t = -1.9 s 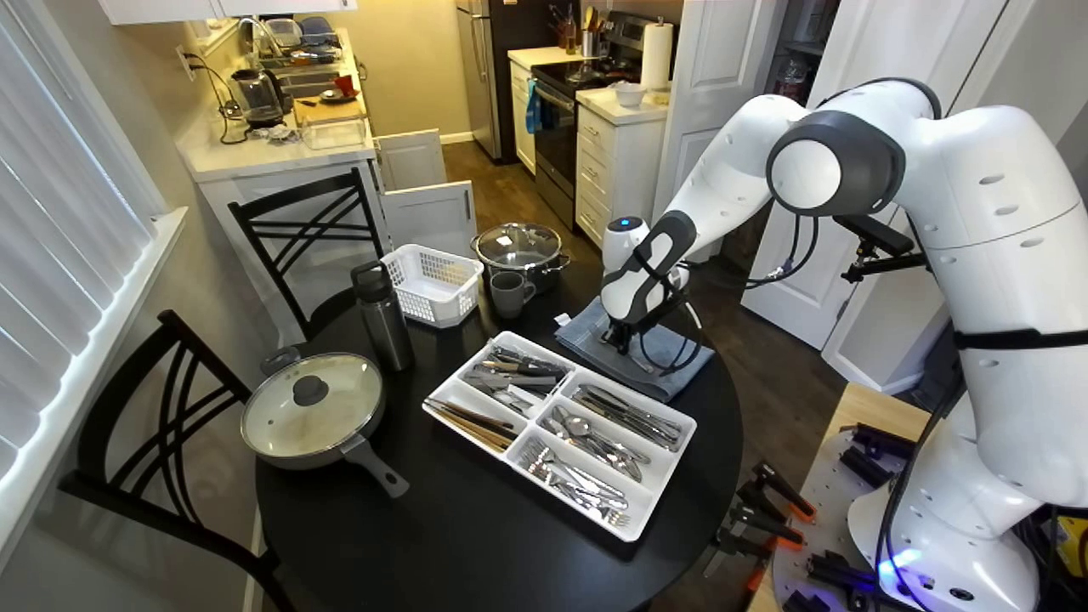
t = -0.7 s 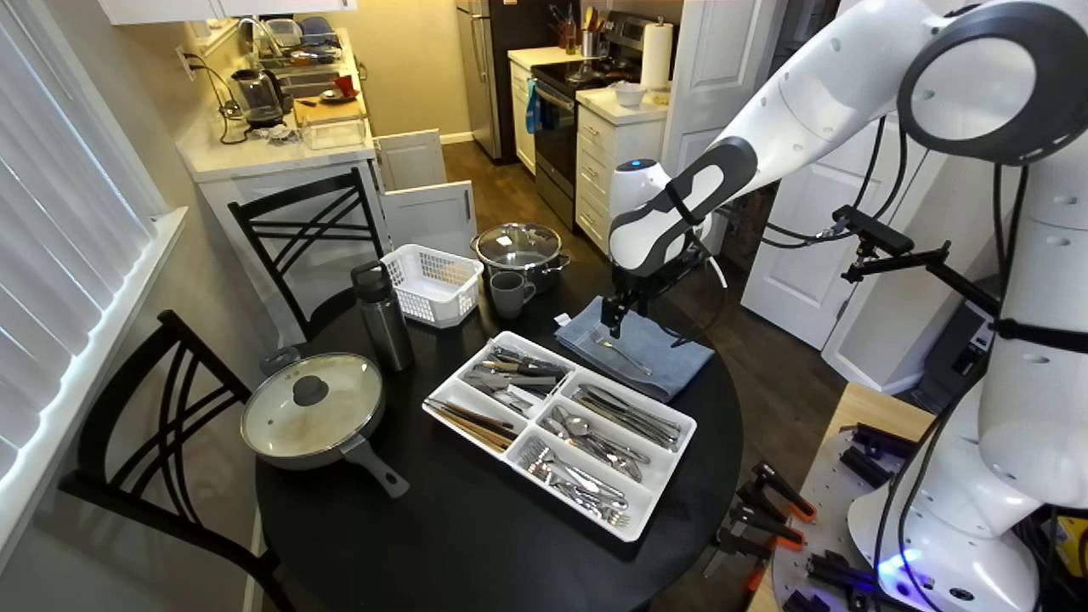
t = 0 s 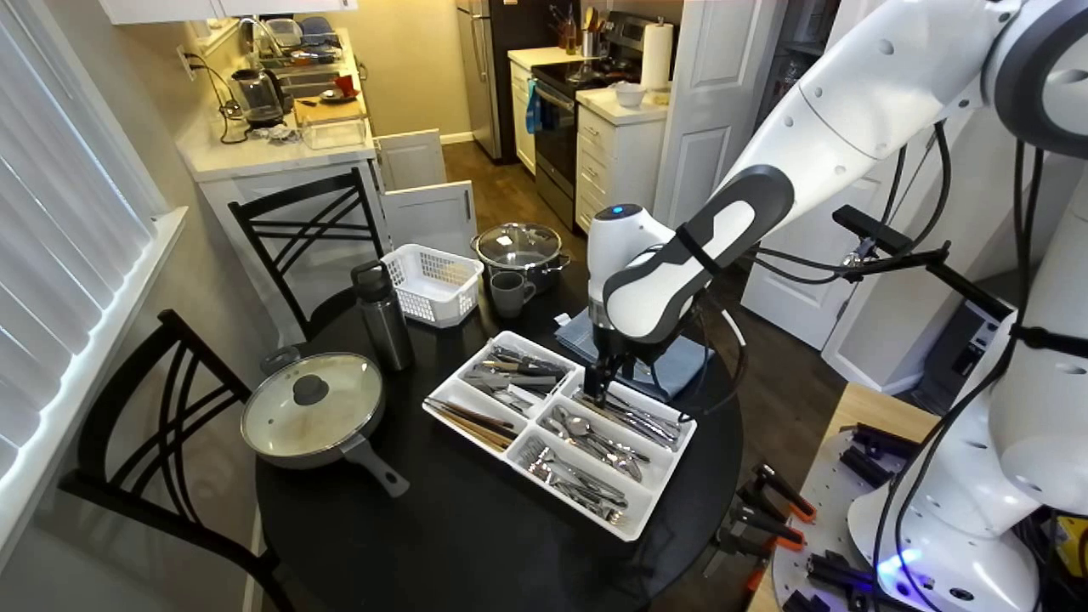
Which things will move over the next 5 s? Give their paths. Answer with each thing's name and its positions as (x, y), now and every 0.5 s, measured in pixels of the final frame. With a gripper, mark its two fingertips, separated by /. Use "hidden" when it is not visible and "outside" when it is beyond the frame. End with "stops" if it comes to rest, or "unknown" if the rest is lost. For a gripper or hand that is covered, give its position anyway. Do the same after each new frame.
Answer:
gripper: (627, 378)/(601, 404) (621, 416)/(594, 446) (620, 435)/(602, 452) (616, 445)/(607, 454) (614, 438)/(595, 455) (595, 435)/(580, 448) (589, 445)/(588, 446) (595, 439)/(595, 439) (593, 439)/(593, 439) (585, 435)/(585, 435) (581, 437)/(580, 437)

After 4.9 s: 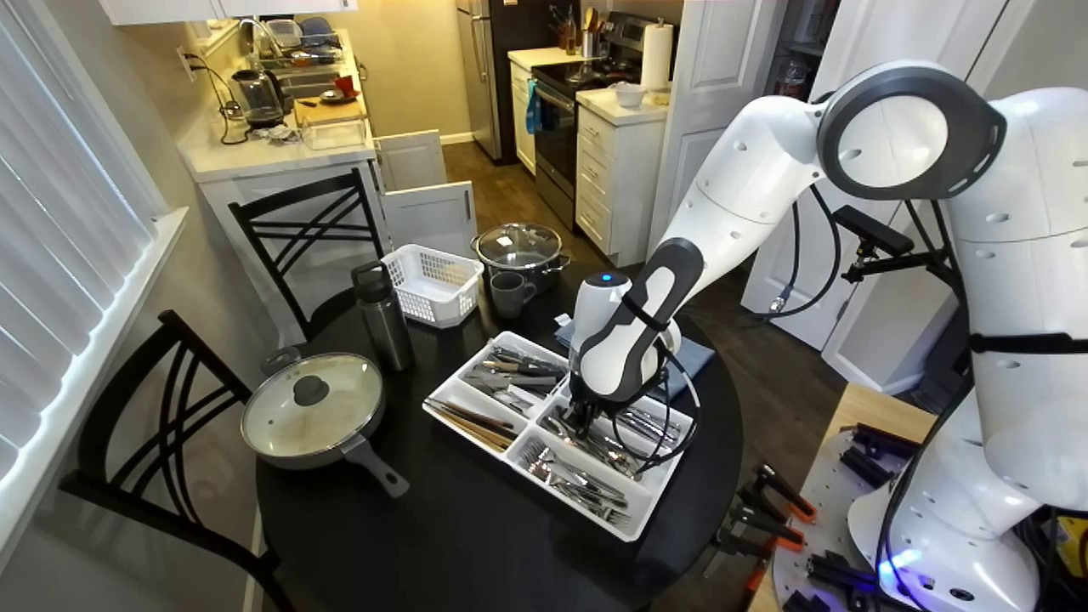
metal spoon: (604, 439) (604, 439) (604, 439) (604, 439) (601, 440) (603, 428) (609, 403) (616, 377) (651, 333) (660, 326) (647, 338)
gripper: (581, 436)/(581, 437) (583, 437)/(578, 440) (582, 440)/(577, 443) (582, 438)/(572, 445) (578, 444)/(574, 447) (577, 444)/(575, 446) (572, 419)/(570, 421) (599, 384)/(597, 386) (653, 324)/(651, 326) (658, 325)/(657, 327) (642, 332)/(640, 334)

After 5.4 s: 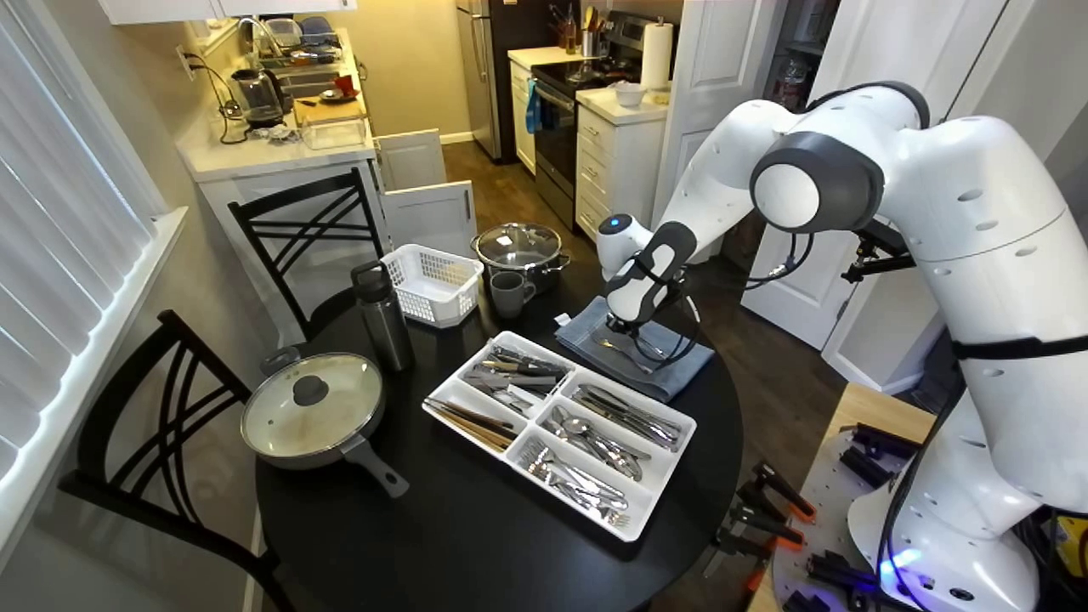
gripper: (636, 334)/(634, 335) (630, 333)/(628, 334) (628, 329)/(614, 337) (632, 305)/(604, 320) (629, 328)/(600, 348) (628, 375)/(602, 398) (634, 401)/(620, 413) (646, 411)/(634, 421) stops

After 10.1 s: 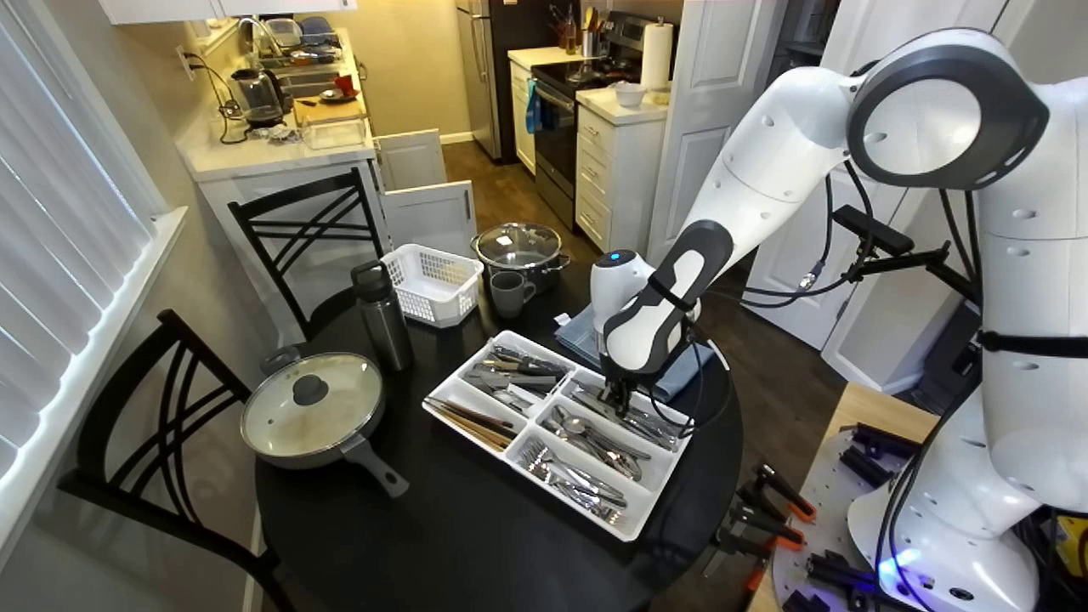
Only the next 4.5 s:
metal table knife: (624, 413) (644, 367) (665, 321) (676, 329) (668, 337) (657, 338) (651, 337) stops
gripper: (624, 412)/(622, 415) (634, 364)/(632, 366) (673, 325)/(671, 327) (685, 331)/(683, 333) (672, 330)/(670, 333) (663, 323)/(661, 326) (659, 327)/(657, 329) (654, 316)/(643, 326) (655, 283)/(629, 303) (657, 271)/(625, 289)

